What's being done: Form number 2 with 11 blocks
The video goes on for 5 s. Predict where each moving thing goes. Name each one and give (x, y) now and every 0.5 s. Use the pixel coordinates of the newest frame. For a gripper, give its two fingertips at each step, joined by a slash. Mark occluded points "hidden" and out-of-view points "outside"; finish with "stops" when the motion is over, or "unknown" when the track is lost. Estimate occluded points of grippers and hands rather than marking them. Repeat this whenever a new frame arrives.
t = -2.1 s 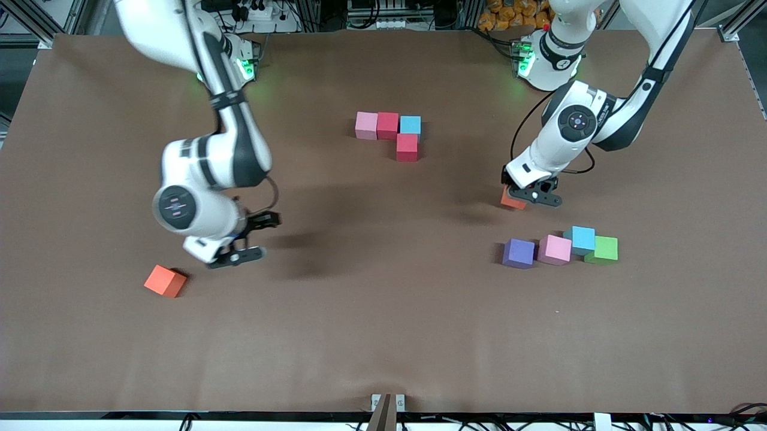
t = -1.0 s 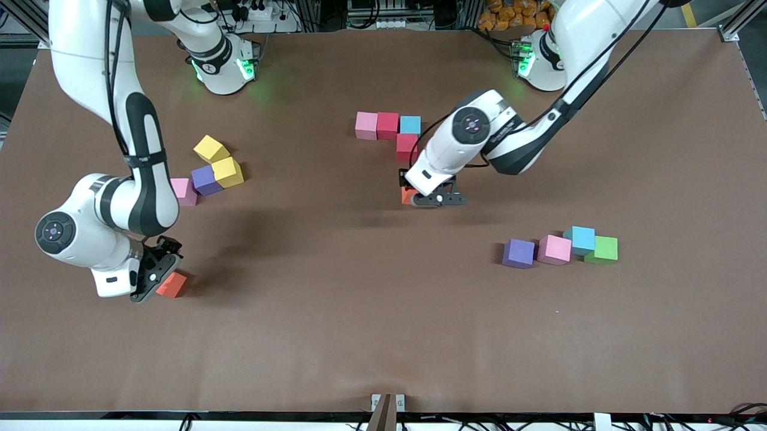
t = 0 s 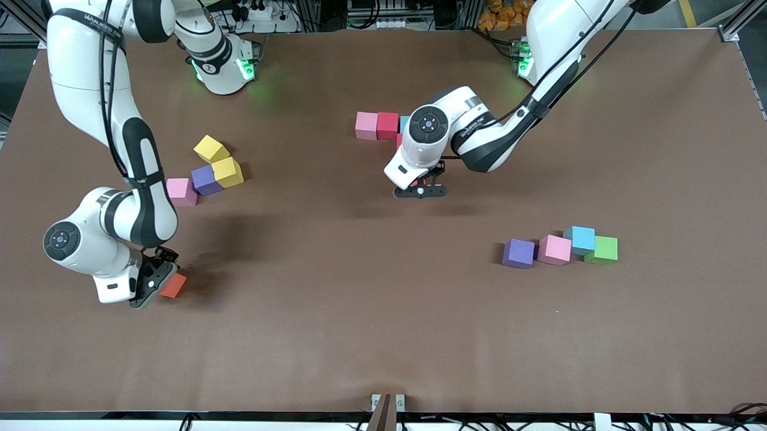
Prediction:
orange block: (168, 283) (169, 284) (176, 288) (192, 282) (206, 277) (214, 270) (220, 261) (236, 251) (254, 234) (297, 215) (326, 197)
robot's right gripper: (151, 294)/(174, 267) (157, 294)/(172, 276) (164, 296)/(179, 279) (180, 289)/(195, 274) (191, 281)/(208, 267) (200, 276)/(217, 263) (206, 269)/(223, 256) (223, 259)/(240, 244) (250, 241)/(265, 226) (285, 219)/(298, 203) (321, 200)/(331, 184)

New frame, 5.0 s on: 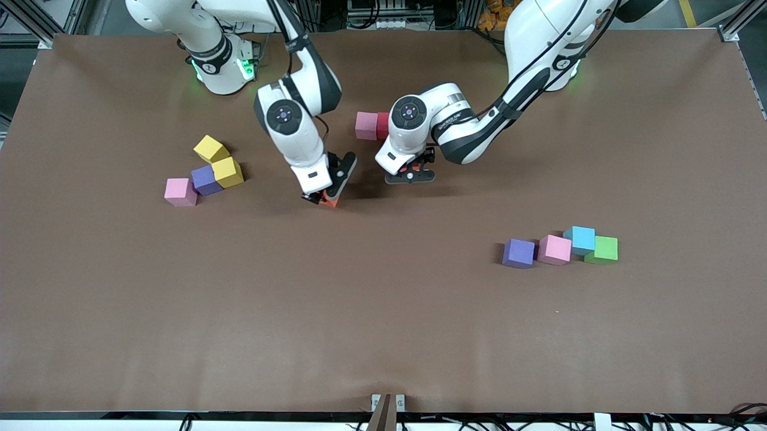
orange block: (328, 195) (331, 192) (332, 189) (353, 172) (371, 165) (383, 166) stops
robot's left gripper: (394, 165)/(420, 164) (393, 167)/(422, 164) (403, 185)/(434, 178) (440, 222)/(471, 212) (482, 249)/(516, 245) (509, 262)/(542, 266) (509, 263)/(542, 269) (504, 260)/(536, 269) (505, 255)/(537, 265) (511, 250)/(542, 259) (505, 245)/(537, 252)
robot's right gripper: (323, 199)/(332, 183) (326, 197)/(332, 180) (327, 194)/(332, 177) (351, 175)/(355, 158) (370, 168)/(373, 151) (382, 172)/(386, 155) (386, 172)/(390, 156) (388, 172)/(392, 156) (387, 175)/(392, 155) (386, 179)/(393, 152) (379, 173)/(386, 145)

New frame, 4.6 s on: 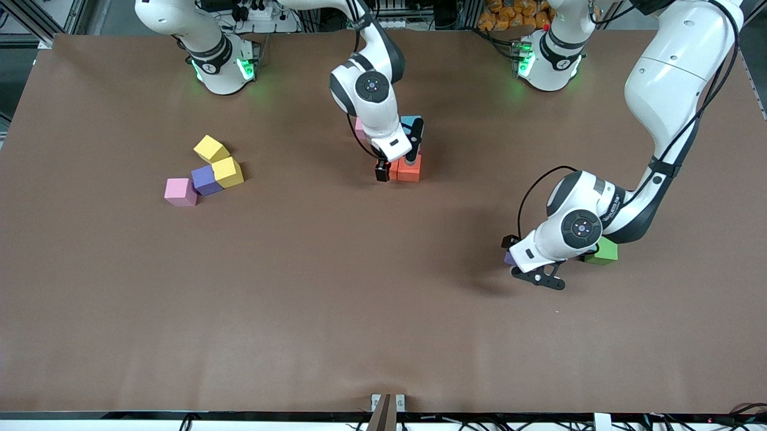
purple block: (518, 254) hidden hidden hidden (508, 251) (476, 244) (429, 215) (391, 186) (366, 175) (354, 169) (354, 162)
robot's left gripper: (510, 250)/(542, 259) (505, 244)/(537, 251) (507, 243)/(539, 250) (510, 244)/(534, 249) (509, 244)/(527, 248) (469, 236)/(487, 235) (421, 211)/(437, 200) (377, 179)/(388, 163) (356, 174)/(362, 157) (344, 170)/(347, 153) (345, 164)/(347, 148)
robot's right gripper: (386, 178)/(393, 151) (375, 175)/(383, 147) (318, 213)/(334, 185) (255, 231)/(273, 201) (216, 230)/(230, 200) (187, 220)/(193, 188) (172, 219)/(175, 188) (167, 205)/(169, 175) (168, 203)/(171, 174) (183, 208)/(186, 179) (187, 208)/(189, 181)

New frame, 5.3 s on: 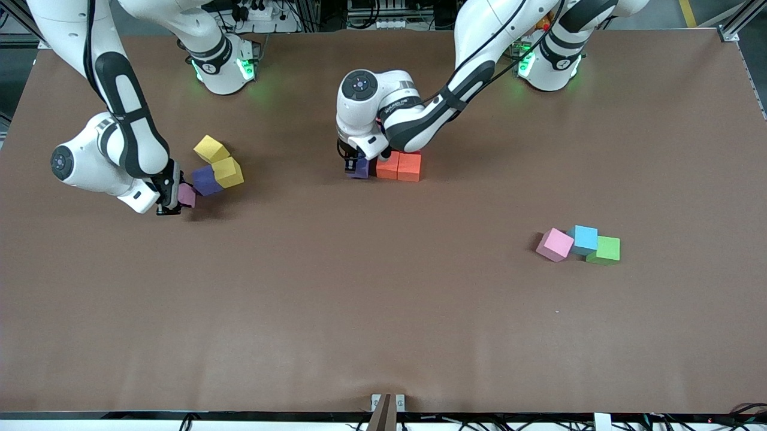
pink block: (181, 194) (191, 207) (216, 217) (241, 217) (266, 215) (289, 214) (301, 212) (312, 210) (315, 210) (319, 210) (331, 206)
robot's left gripper: (349, 169)/(350, 153) (349, 168)/(350, 152) (351, 169)/(352, 154) (355, 172)/(356, 156) (355, 172)/(356, 156) (357, 171)/(358, 155) (360, 173)/(360, 157) (360, 175)/(361, 152) (357, 174)/(359, 147) (349, 171)/(352, 143) (363, 183)/(369, 154)
robot's right gripper: (188, 205)/(190, 187) (195, 216)/(196, 198) (220, 228)/(224, 210) (248, 229)/(257, 212) (264, 230)/(278, 217) (285, 222)/(302, 214) (300, 219)/(318, 214) (307, 218)/(325, 213) (308, 218)/(325, 214) (309, 217)/(326, 214) (323, 214)/(341, 211)

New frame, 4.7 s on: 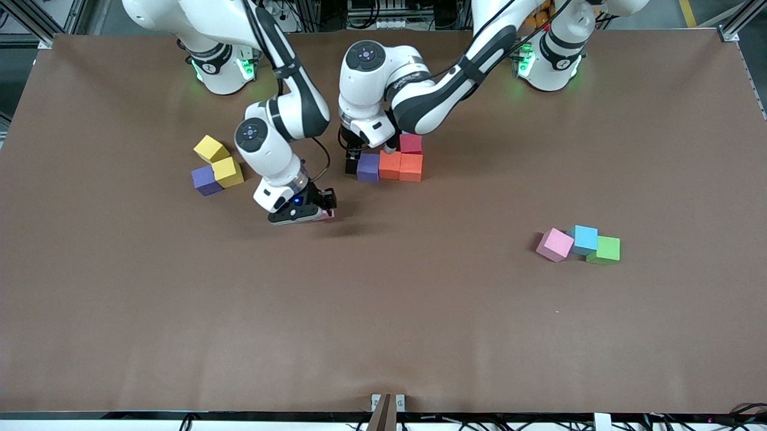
pink block: (321, 210) (336, 204) (357, 192) (363, 188) stops
robot's left gripper: (350, 172)/(354, 144) (377, 192)/(386, 162) (450, 231)/(467, 199) (530, 247)/(542, 213) (557, 247)/(569, 215) (555, 253)/(567, 222) (553, 255)/(564, 225) (553, 257)/(565, 228) (550, 257)/(562, 228) (550, 257)/(563, 229) (551, 253)/(560, 235)
robot's right gripper: (312, 217)/(330, 214) (328, 212)/(346, 210) (352, 200)/(370, 199) (355, 197)/(372, 197) (353, 197)/(370, 198) (356, 195)/(374, 196) (357, 195)/(374, 196) (352, 194)/(378, 196) (349, 198)/(379, 201) (309, 226)/(341, 227) (261, 231)/(294, 223)

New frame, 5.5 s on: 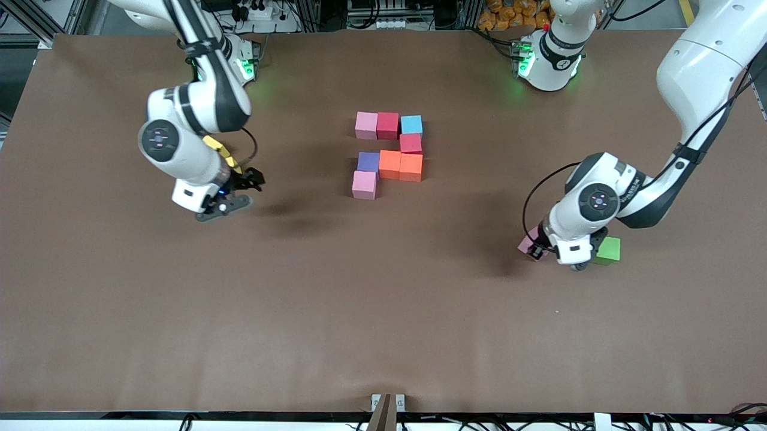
pink block: (536, 243) (504, 244) (473, 244) hidden hidden (388, 224) (378, 225) (370, 225) (365, 224) hidden hidden
yellow block: (212, 151) (212, 151) (212, 151) (212, 151) (212, 151) (213, 152) (213, 155) (212, 162) (201, 175) (188, 199) (180, 219)
robot's left gripper: (533, 251)/(543, 236) (514, 250)/(526, 236) (463, 244)/(479, 235) (440, 238)/(459, 232) (397, 219)/(416, 214) (377, 221)/(397, 219) (368, 223)/(387, 222) (360, 223)/(379, 222) (356, 221)/(375, 220) (351, 215)/(369, 215) (352, 215)/(370, 214)
robot's right gripper: (227, 200)/(258, 189) (202, 189)/(231, 176) (190, 179)/(211, 158) (192, 166)/(209, 143) (196, 161)/(213, 138) (197, 160)/(214, 138) (205, 157)/(217, 142) (204, 163)/(214, 150) (192, 176)/(203, 162) (173, 194)/(187, 181) (179, 225)/(197, 219)

